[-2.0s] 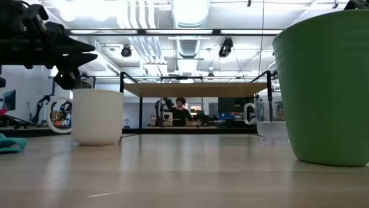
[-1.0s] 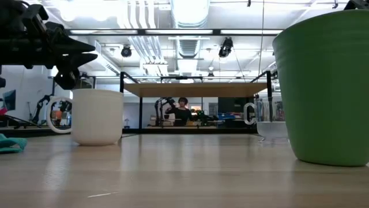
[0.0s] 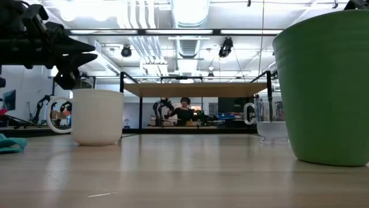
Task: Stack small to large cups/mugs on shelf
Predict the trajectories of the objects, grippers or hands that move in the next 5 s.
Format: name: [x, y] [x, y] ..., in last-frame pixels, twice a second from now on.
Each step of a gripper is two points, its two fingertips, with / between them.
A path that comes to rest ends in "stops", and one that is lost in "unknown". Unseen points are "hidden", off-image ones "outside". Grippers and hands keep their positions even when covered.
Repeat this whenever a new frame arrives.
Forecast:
robot's left gripper: [95, 60]/[93, 55] [95, 60]/[93, 55] [96, 61]/[94, 55] [98, 48]/[95, 42] outside outside outside outside outside outside [276, 30]/[287, 15]
robot's right gripper: [288, 64]/[288, 64] [288, 64]/[288, 64] [288, 63]/[288, 63] [285, 61]/[285, 61] [295, 15]/[295, 15] outside outside outside outside outside outside

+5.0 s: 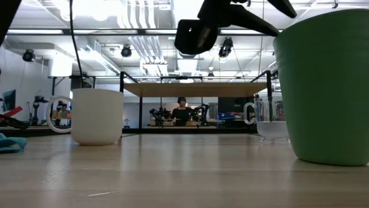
green plastic cup: [338, 88] [338, 88] [338, 88] [338, 88] [338, 88] [338, 88] [340, 57] [243, 45] [183, 34] [163, 48] [150, 57]
robot's left gripper: [276, 30]/[287, 15] [274, 30]/[285, 16] [261, 44]/[271, 32] [260, 47]/[270, 35] [265, 42]/[275, 30] [270, 57]/[281, 46] [279, 57]/[279, 56] [212, 45]/[212, 45] [169, 29]/[169, 29] [154, 45]/[154, 45] [147, 48]/[147, 48]
robot's right gripper: outside outside outside outside outside outside outside outside outside [251, 11]/[251, 11] [239, 35]/[239, 35]

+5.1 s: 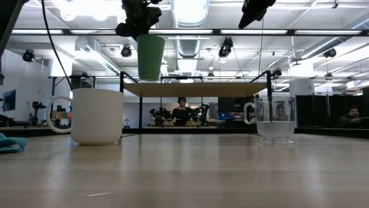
green plastic cup: [150, 57] [151, 60] [151, 64] stops
robot's left gripper: [147, 48]/[147, 48] [147, 53]/[147, 53] [147, 56]/[147, 56] [148, 56]/[150, 55] [150, 51]/[154, 50] [142, 14]/[145, 10] outside outside outside outside outside
robot's right gripper: [238, 37]/[238, 37] [238, 38]/[238, 38] [241, 30]/[241, 30] [243, 29]/[243, 29] [243, 29]/[243, 29] [243, 28]/[243, 28] [240, 32]/[240, 34] [203, 22]/[201, 26] [168, 31]/[166, 36] [151, 25]/[148, 29] [134, 46]/[132, 48]

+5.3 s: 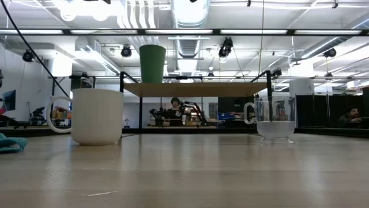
white mug: [93, 117] [93, 117] [93, 117] [93, 117] [93, 117] [94, 116] [128, 83] [162, 50] [184, 37] [191, 51] [193, 58]
robot's left gripper: [112, 2]/outside [93, 37]/[96, 31] [88, 77]/[91, 74] [92, 90]/[95, 89] [91, 96]/[95, 94] [96, 101]/[96, 101] [156, 29]/[156, 29] [170, 14]/[170, 14] [174, 35]/[174, 35] [181, 50]/[181, 50] [184, 53]/[184, 53]

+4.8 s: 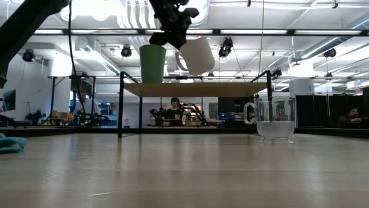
white mug: [197, 56] [189, 61] [189, 61] [189, 61] [189, 61] [188, 62] [190, 65] [190, 68] [193, 68] [191, 69] [190, 69]
robot's left gripper: [186, 52]/[186, 52] [179, 56]/[179, 56] [179, 56]/[179, 56] [179, 56]/[179, 56] [179, 56]/[179, 56] [178, 57]/[178, 57] [181, 59]/[181, 59] [183, 60]/[184, 59] [190, 57]/[191, 56] [192, 53]/[193, 52] [194, 49]/[195, 48]
robot's right gripper: outside outside [235, 4]/[235, 7] [207, 49]/[208, 50] [204, 59]/[205, 59] [204, 70]/[204, 70] [203, 71]/[203, 71] [203, 70]/[203, 70] [206, 71]/[206, 71] [204, 68]/[204, 68] [219, 72]/[219, 72]

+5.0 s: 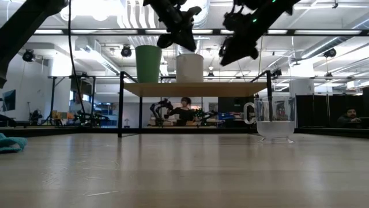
clear glass mug: [273, 119] [273, 119] [273, 119] [273, 119] [273, 119] [273, 119] [274, 119] [274, 119] [265, 107] [248, 78] [232, 49]
robot's left gripper: [194, 49]/[195, 48] [207, 11]/[207, 10] outside outside stops
robot's right gripper: [219, 72]/[219, 72] [266, 38]/[266, 39] [267, 68]/[267, 72] [259, 85]/[257, 88] [269, 90]/[266, 93] [284, 82]/[279, 86] [284, 94]/[278, 96] [292, 120]/[285, 120] [289, 119]/[289, 119] [224, 57]/[224, 57] [227, 43]/[227, 43]

